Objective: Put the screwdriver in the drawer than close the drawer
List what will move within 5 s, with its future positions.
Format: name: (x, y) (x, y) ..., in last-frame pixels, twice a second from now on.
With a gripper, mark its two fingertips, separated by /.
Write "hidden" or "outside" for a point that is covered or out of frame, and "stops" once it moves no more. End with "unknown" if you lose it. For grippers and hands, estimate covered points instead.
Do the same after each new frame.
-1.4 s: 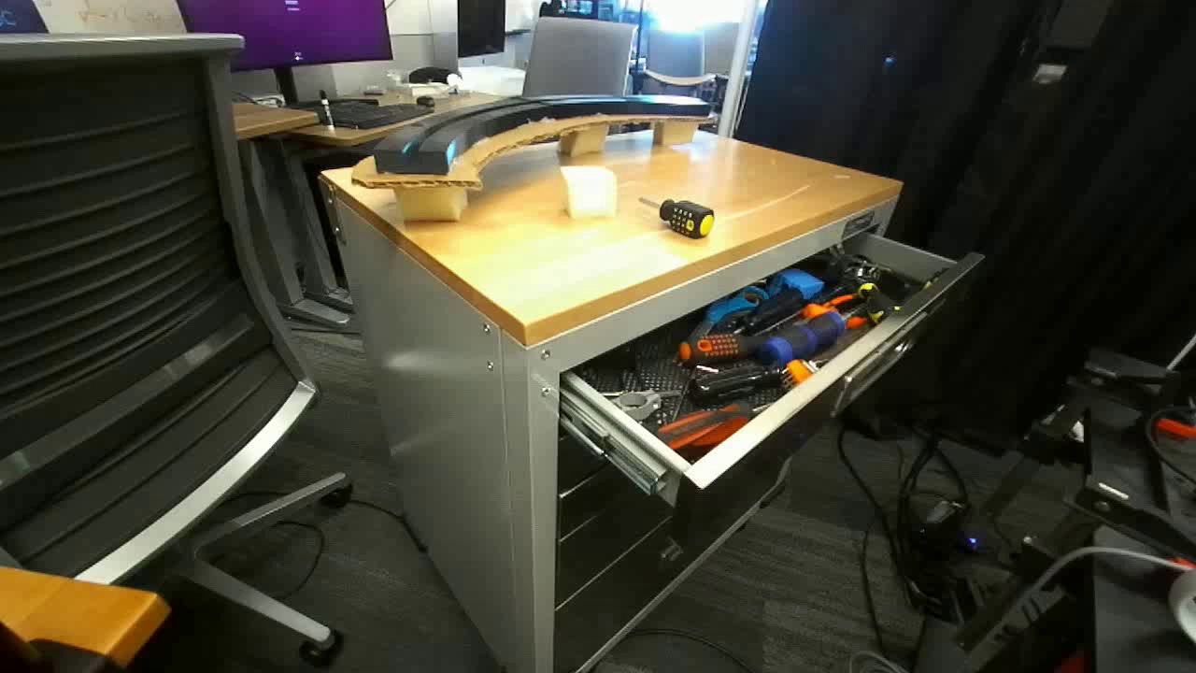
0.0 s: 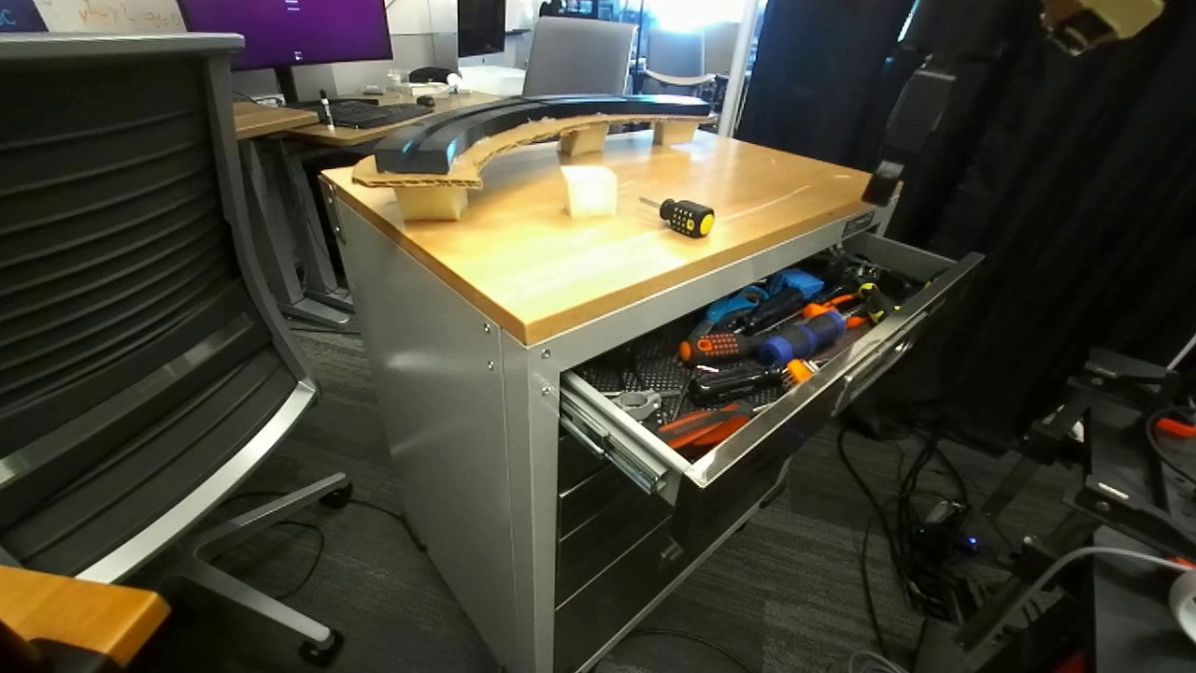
stubby black and yellow screwdriver: (682, 217) (682, 217) (682, 217) (683, 217) (699, 222) (732, 266) (764, 356) (770, 368) (742, 358) hidden hidden
black-fronted tool drawer: (775, 359) (775, 359) (775, 359) (775, 359) (775, 359) (775, 359) (775, 359) (775, 359) (754, 356) (728, 344) (714, 336)
gripper: (878, 185)/(871, 206) (749, 184)/(712, 205) (720, 192)/(671, 212) (697, 215)/(658, 230) (687, 221)/(669, 228) (730, 259)/(722, 269) (787, 310)/(787, 339) (907, 339)/(912, 385) (876, 355)/(867, 371) (801, 327)/(800, 328) (765, 310)/(753, 317)

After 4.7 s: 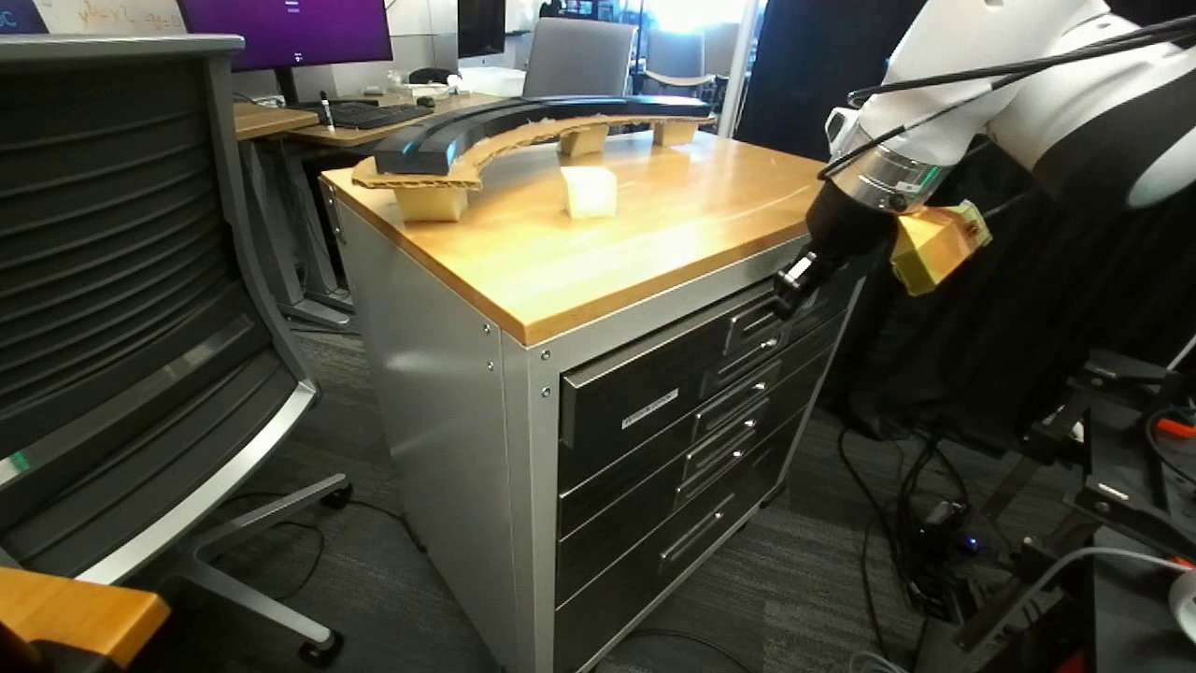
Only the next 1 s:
gripper: (780, 316)/(778, 317) (775, 310)/(755, 325) (832, 216)/(800, 256)

